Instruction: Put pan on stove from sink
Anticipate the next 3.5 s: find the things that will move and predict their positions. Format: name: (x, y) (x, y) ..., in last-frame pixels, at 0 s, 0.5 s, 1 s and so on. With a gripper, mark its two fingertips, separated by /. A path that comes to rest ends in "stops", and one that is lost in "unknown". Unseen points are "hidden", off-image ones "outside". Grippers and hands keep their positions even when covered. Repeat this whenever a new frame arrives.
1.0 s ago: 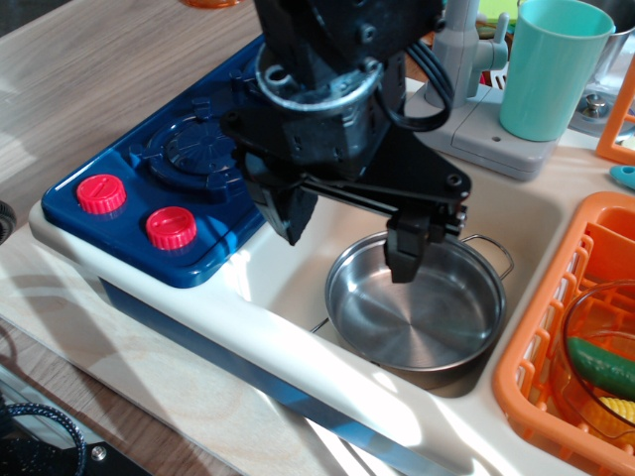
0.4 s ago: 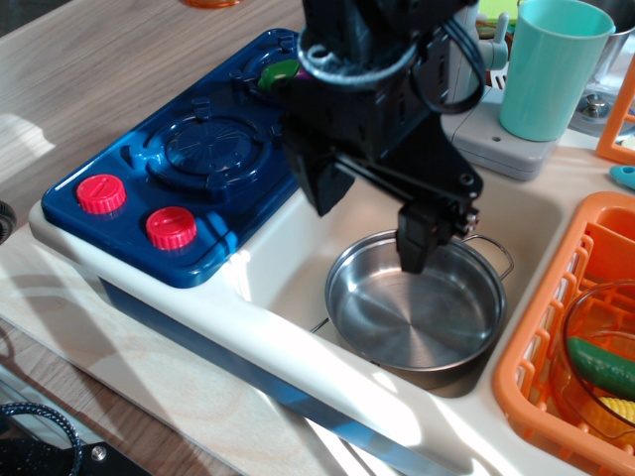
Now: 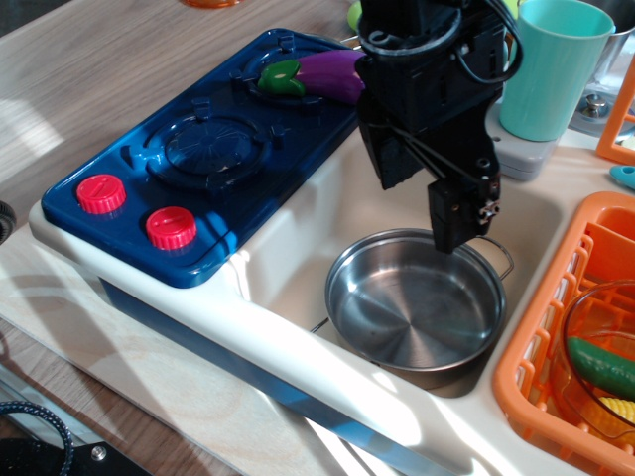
steel pan: (415, 308) (417, 305) (418, 301) (420, 297) (394, 211) (309, 78) (246, 69) (206, 91)
black robot gripper: (389, 188)/(446, 252) (386, 209)/(428, 255) (384, 229)/(411, 257) (381, 249)/(393, 260) (351, 168)/(360, 176) (285, 39)/(292, 48) (234, 31)/(238, 42) (199, 53)/(202, 64)

